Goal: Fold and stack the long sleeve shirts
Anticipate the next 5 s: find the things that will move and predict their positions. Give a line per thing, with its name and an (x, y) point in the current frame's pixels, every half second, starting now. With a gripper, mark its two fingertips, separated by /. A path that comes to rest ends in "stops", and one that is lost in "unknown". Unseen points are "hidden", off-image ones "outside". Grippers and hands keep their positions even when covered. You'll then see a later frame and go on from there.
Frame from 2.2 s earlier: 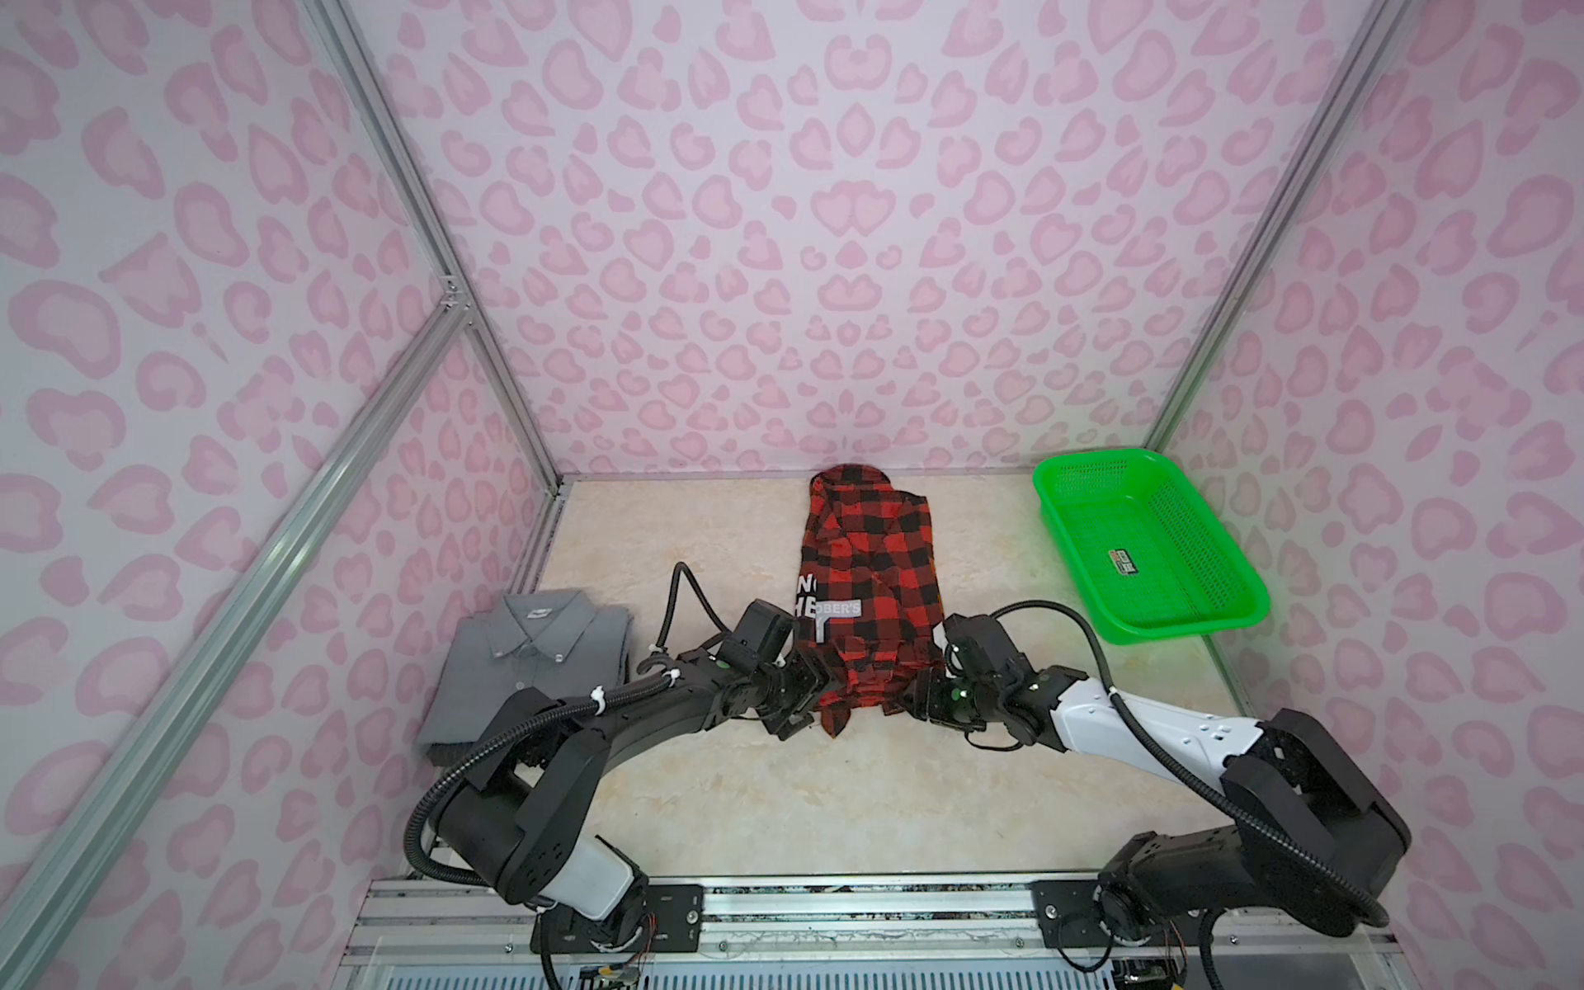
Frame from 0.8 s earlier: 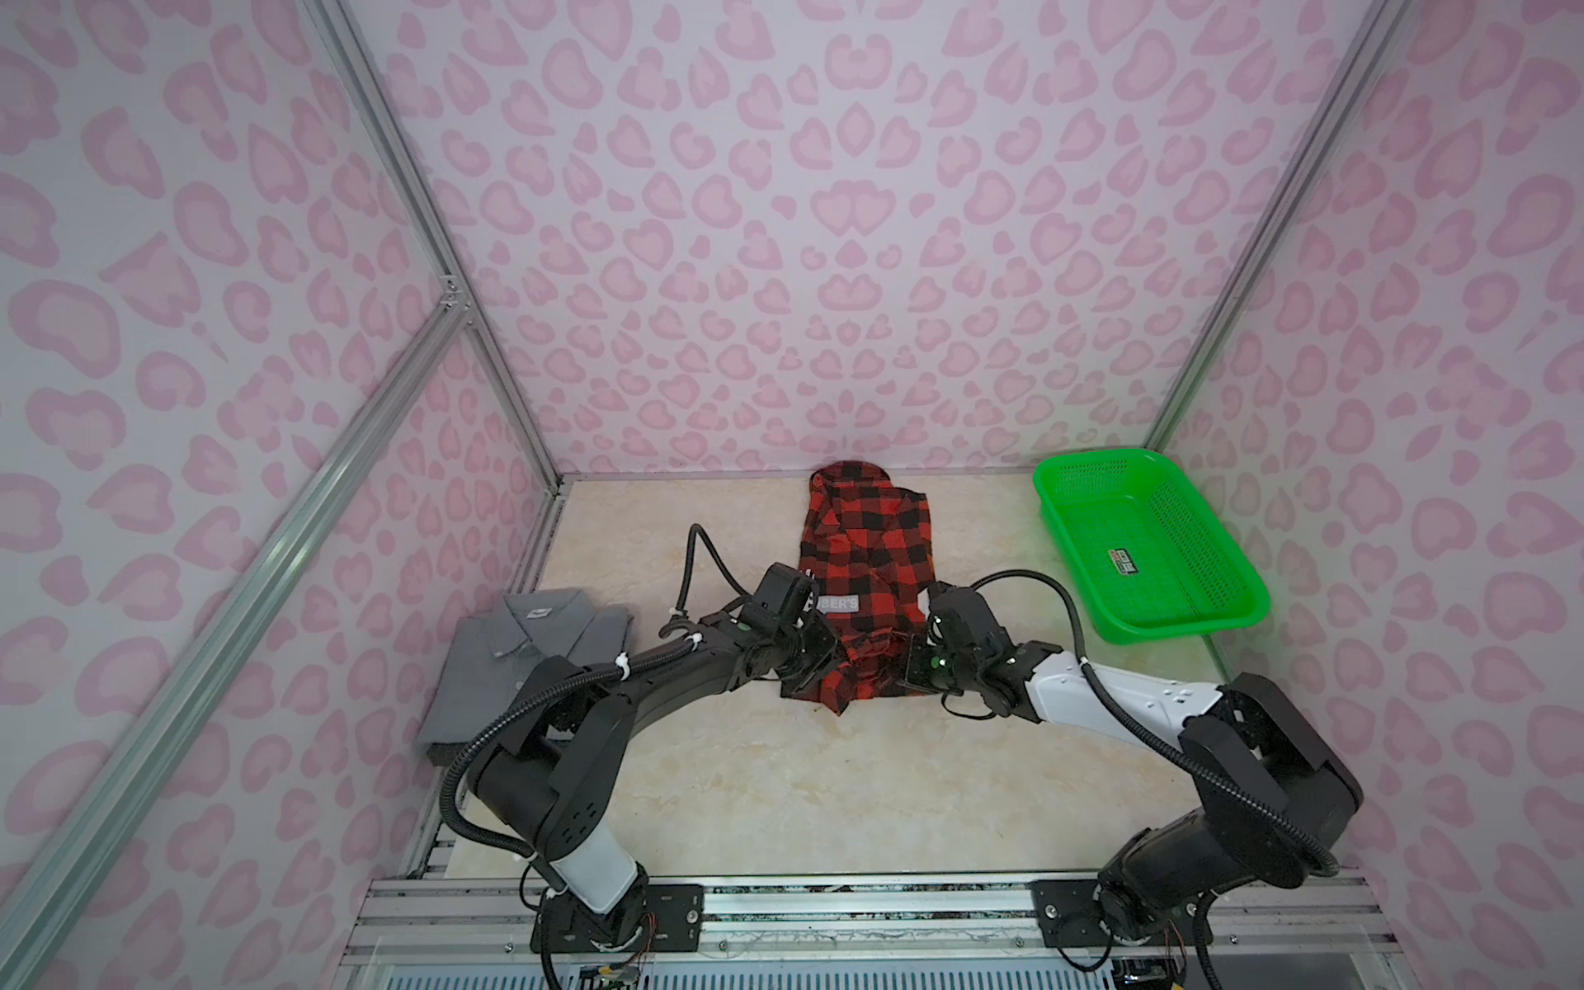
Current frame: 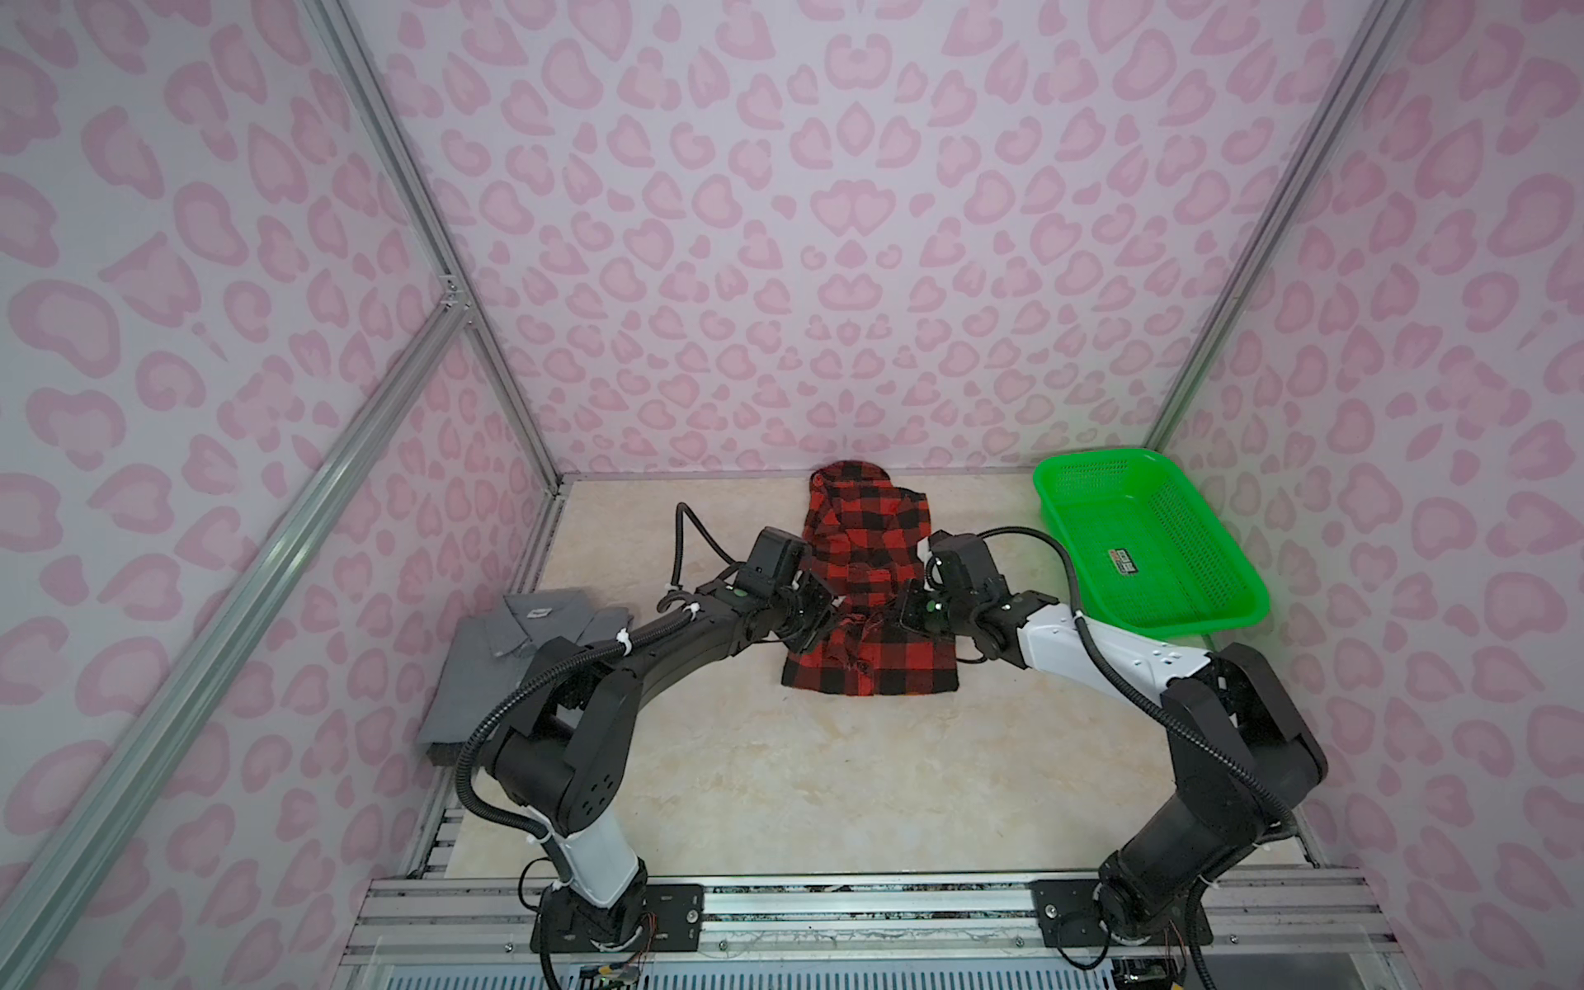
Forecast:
robot's left gripper: (844, 617)/(846, 615) (836, 614)/(852, 588) (839, 608)/(854, 583) (851, 598)/(862, 581) (861, 580)/(872, 564) (813, 535)/(828, 514) (774, 620)/(795, 605) (781, 608)/(800, 596) (793, 590)/(809, 580) (787, 618)/(808, 602) (773, 645)/(796, 629)
robot's right gripper: (886, 608)/(886, 608) (875, 586)/(890, 593) (877, 585)/(891, 591) (869, 585)/(878, 589) (879, 571)/(891, 579) (844, 603)/(860, 607) (855, 603)/(856, 604) (876, 593)/(876, 593) (868, 599)/(873, 601) (893, 581)/(912, 586) (891, 667)/(905, 669)

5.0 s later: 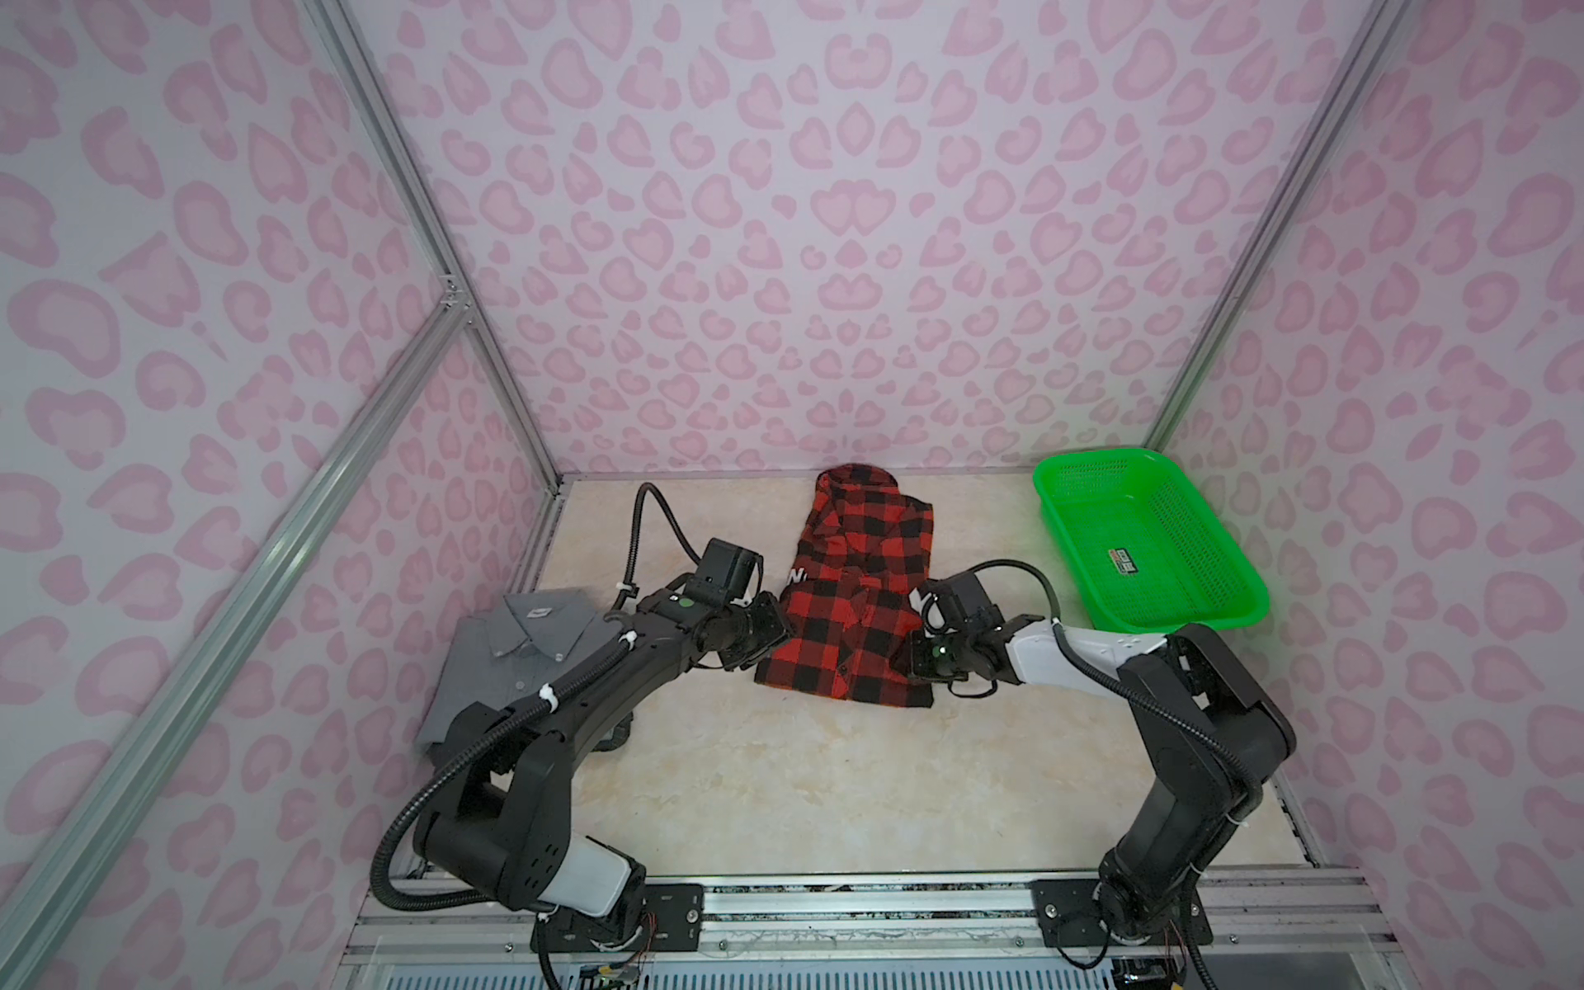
red and black plaid shirt: (856, 592) (830, 693) (824, 714) (829, 717) (836, 720) (844, 723) (845, 720) (846, 718) (849, 721) (869, 725) (871, 725)
robot's left gripper: (773, 645)/(796, 629) (748, 667)/(774, 652) (747, 690)/(775, 677) (760, 692)/(787, 680) (766, 698)/(792, 688) (767, 698)/(793, 688) (767, 701)/(793, 691) (768, 702)/(794, 692) (766, 711)/(792, 701) (760, 692)/(795, 684) (713, 720)/(773, 705)
robot's right gripper: (891, 667)/(905, 669) (783, 767)/(806, 766) (901, 600)/(929, 607) (887, 581)/(908, 589) (905, 609)/(906, 610) (889, 603)/(907, 611) (895, 602)/(905, 605) (917, 601)/(931, 608) (896, 630)/(906, 635) (933, 640)/(948, 649) (875, 652)/(905, 655)

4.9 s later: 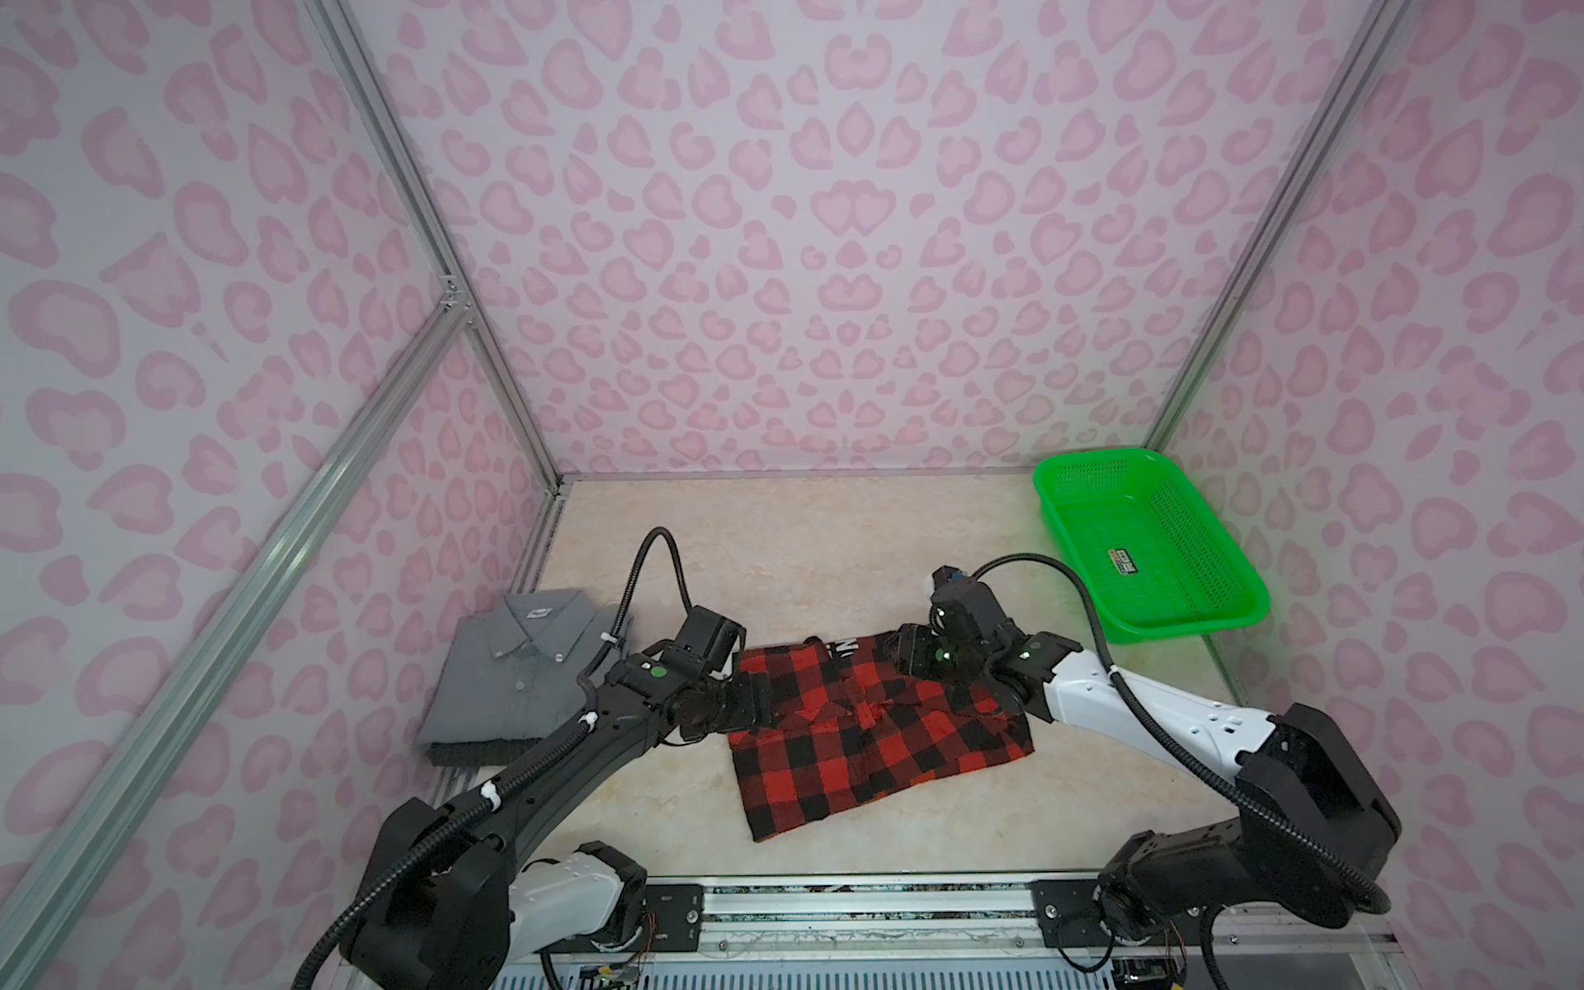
red and black plaid shirt: (871, 725) (871, 725) (871, 725) (869, 724) (864, 719) (859, 715) (856, 717) (854, 719) (848, 721) (833, 724) (827, 730)
robot's left gripper: (724, 717)/(775, 706) (698, 748)/(758, 729) (707, 759)/(763, 737) (733, 745)/(781, 724) (750, 756)/(783, 738) (754, 750)/(779, 734) (762, 740)/(773, 732) (762, 715)/(765, 713) (751, 707)/(755, 705) (758, 685)/(762, 683) (767, 688)/(771, 686)
robot's right gripper: (888, 646)/(917, 651) (851, 676)/(880, 676) (849, 684)/(876, 684) (856, 694)/(881, 694) (853, 690)/(876, 691) (849, 690)/(872, 691) (841, 695)/(864, 696) (844, 701)/(868, 702) (844, 708)/(863, 708) (784, 727)/(801, 726) (773, 728)/(793, 727)

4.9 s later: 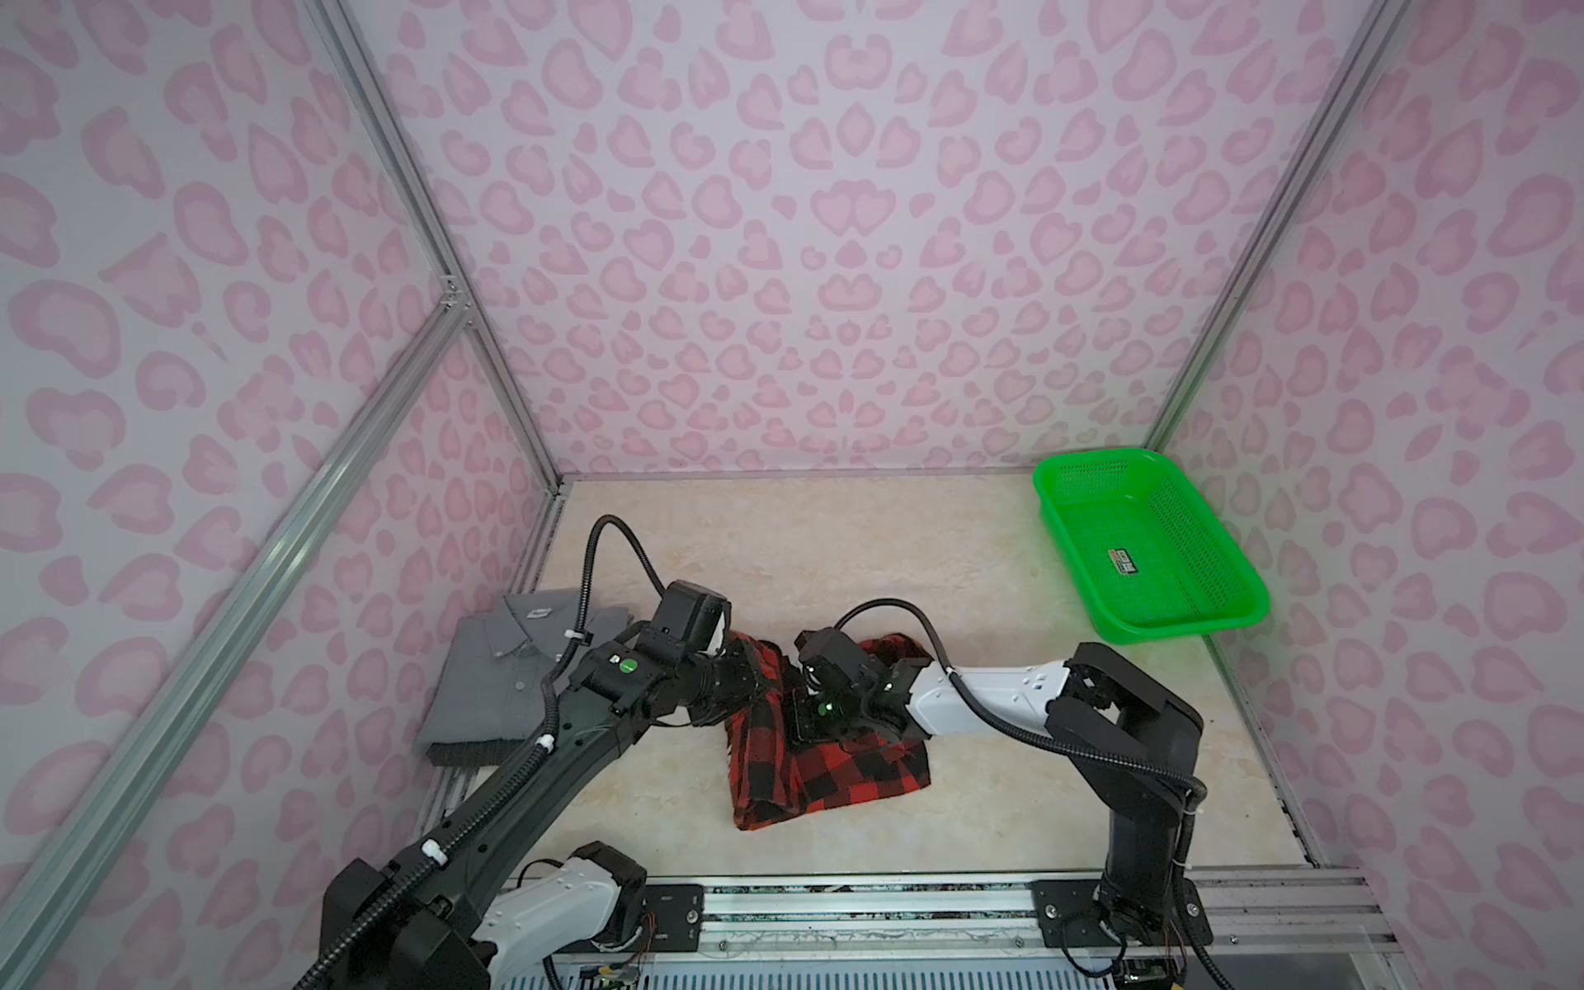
red and black plaid shirt: (827, 730) (829, 730) (835, 727) (842, 723) (854, 718) (866, 723) (879, 725) (888, 723) (896, 710) (896, 708) (898, 695)
robot's left gripper: (766, 687)/(770, 685) (779, 687)/(783, 685) (785, 687)/(789, 685) (821, 689)/(825, 688) (862, 680)/(867, 680) (881, 685)/(885, 685) (908, 698)/(912, 699) (910, 690)/(926, 692) (912, 645)/(942, 646) (845, 617)/(878, 614) (793, 670)/(825, 666)
robot's right gripper: (771, 728)/(790, 728) (767, 735)/(787, 733) (872, 691)/(892, 693) (889, 705)/(907, 708) (893, 706)/(910, 709) (909, 716)/(929, 718) (909, 718)/(930, 721) (934, 717)/(958, 720) (943, 715)/(971, 720) (918, 671)/(946, 678) (915, 646)/(916, 646)

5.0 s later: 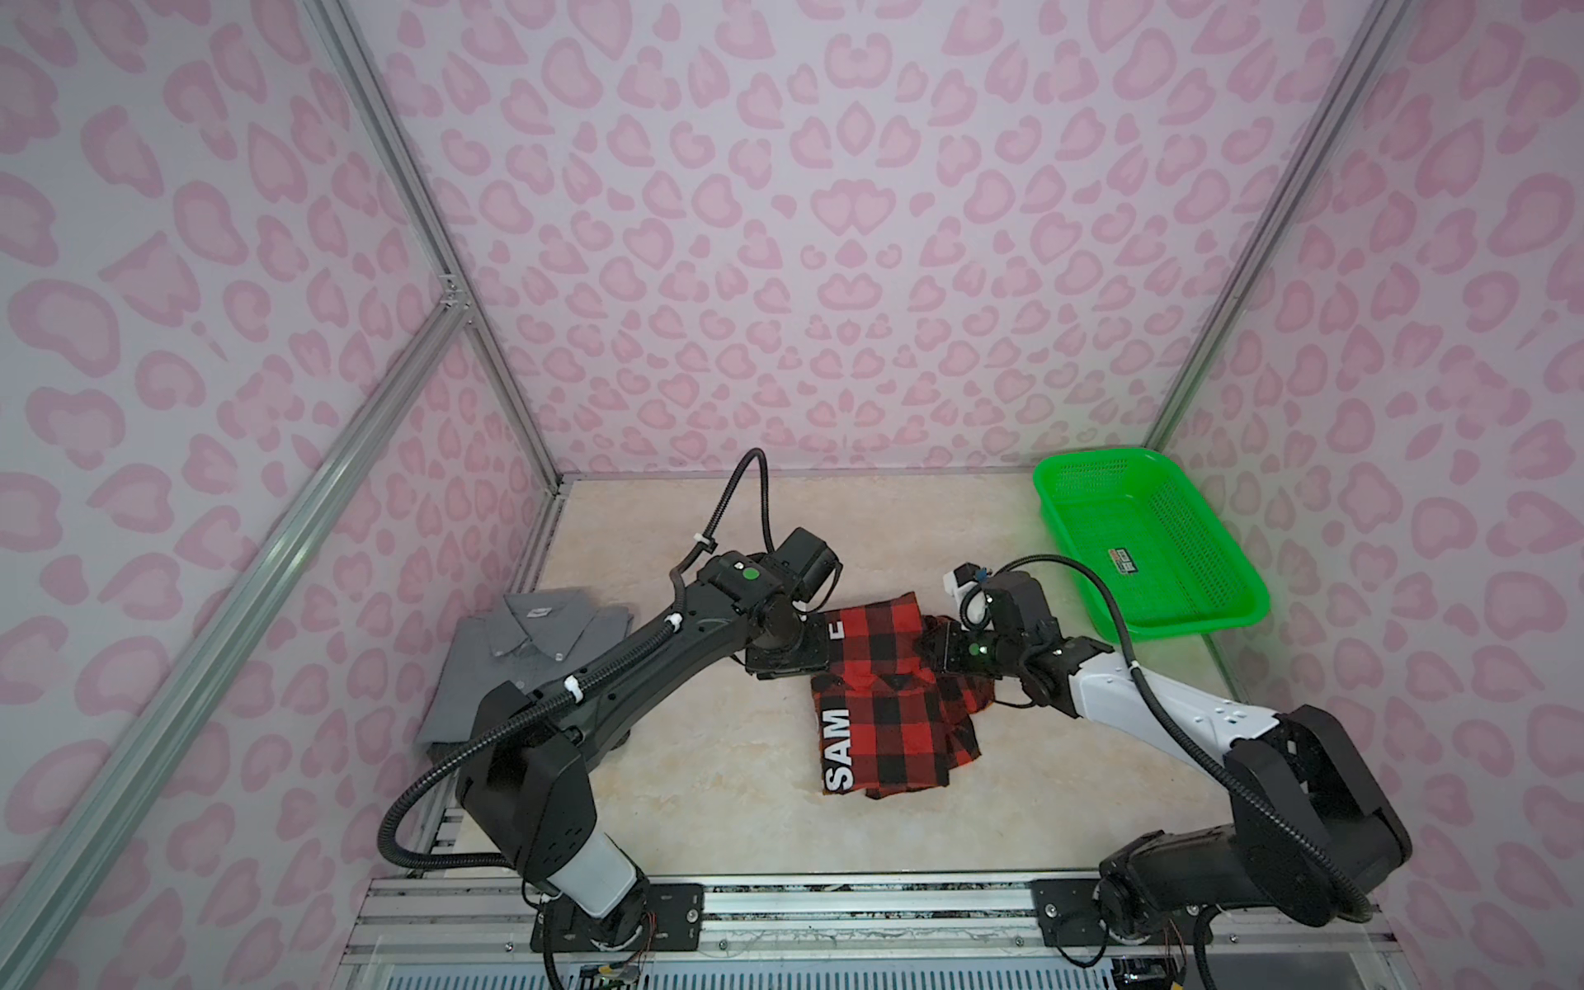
robot's left gripper: (793, 670)/(825, 666) (811, 693)/(842, 689) (807, 718)/(838, 713) (802, 714)/(833, 708) (773, 723)/(805, 716) (799, 764)/(850, 750) (837, 756)/(864, 749) (848, 749)/(869, 744) (867, 743)/(874, 741) (889, 721)/(890, 721) (915, 739)/(916, 739)
robot's right gripper: (915, 646)/(916, 646) (919, 615)/(926, 616) (968, 674)/(987, 679) (925, 732)/(937, 734) (913, 706)/(942, 711) (899, 646)/(925, 653) (908, 629)/(909, 629) (925, 644)/(947, 648) (935, 696)/(952, 699) (925, 698)/(937, 699) (917, 715)/(930, 715)

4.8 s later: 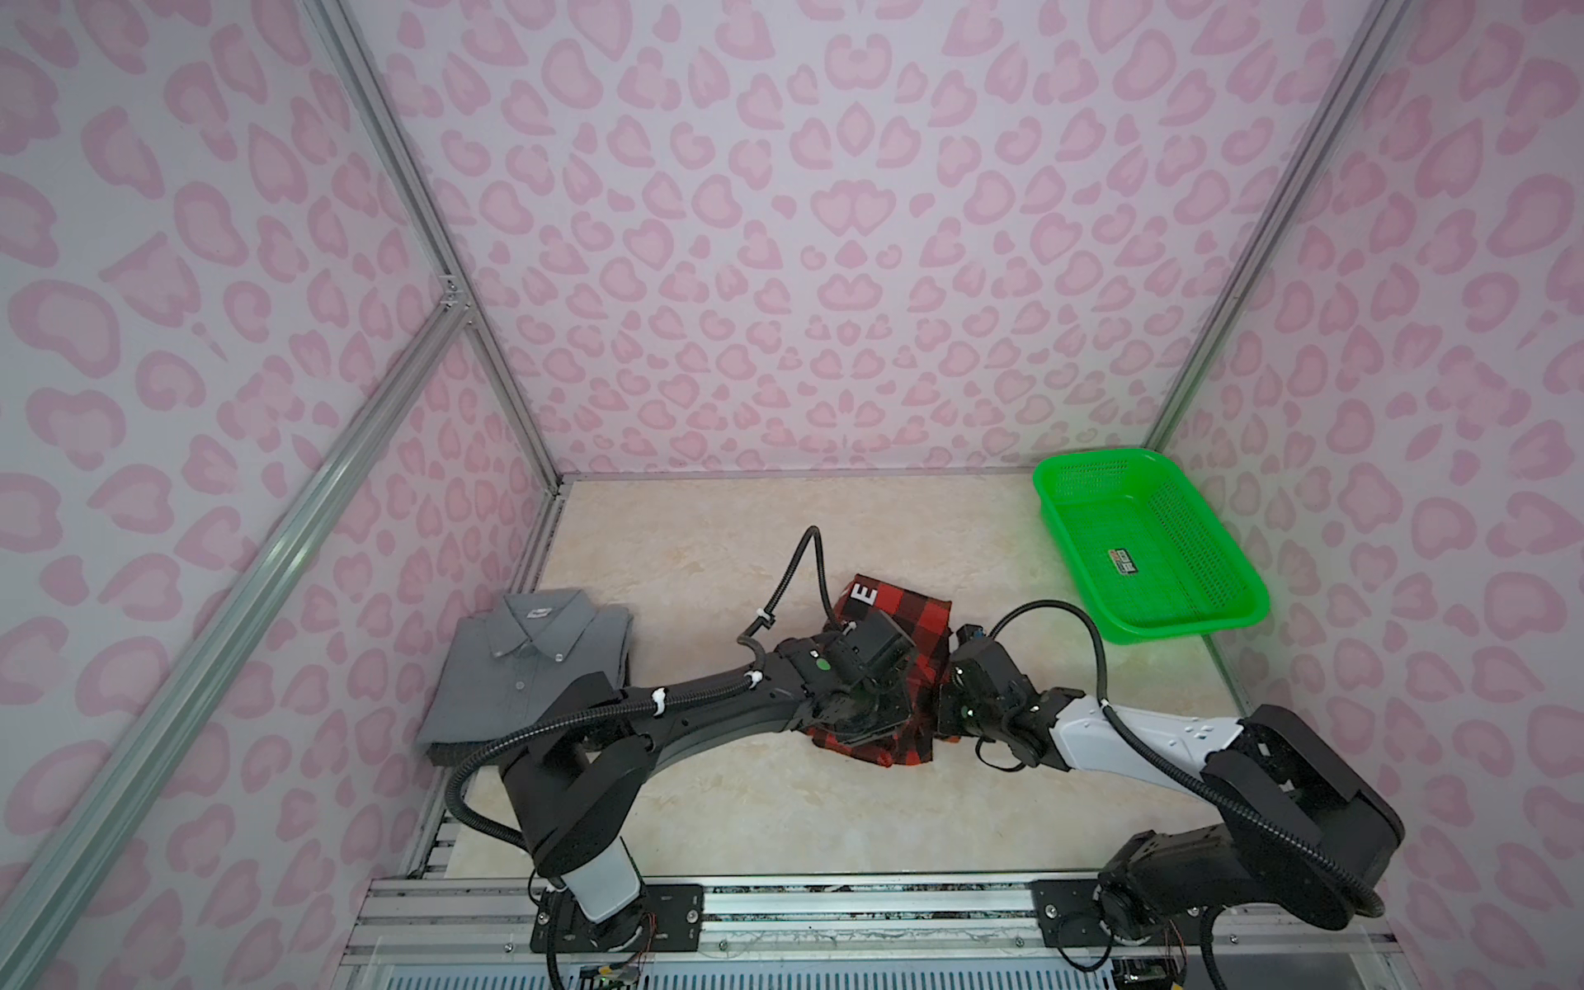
robot's left gripper: (900, 723)/(902, 723) (912, 757)/(922, 753) (889, 718)/(935, 705) (878, 713)/(930, 701) (889, 763)/(954, 752) (916, 768)/(984, 756) (810, 702)/(872, 682) (857, 743)/(916, 730) (902, 730)/(961, 714) (827, 666)/(884, 645) (846, 655)/(898, 632)
robot's right gripper: (929, 706)/(942, 708) (915, 730)/(933, 731) (938, 712)/(962, 714) (916, 684)/(933, 685) (905, 669)/(920, 673) (903, 641)/(916, 646) (883, 621)/(894, 626) (889, 625)/(899, 630) (898, 640)/(907, 645) (892, 643)/(901, 647) (904, 719)/(914, 723)

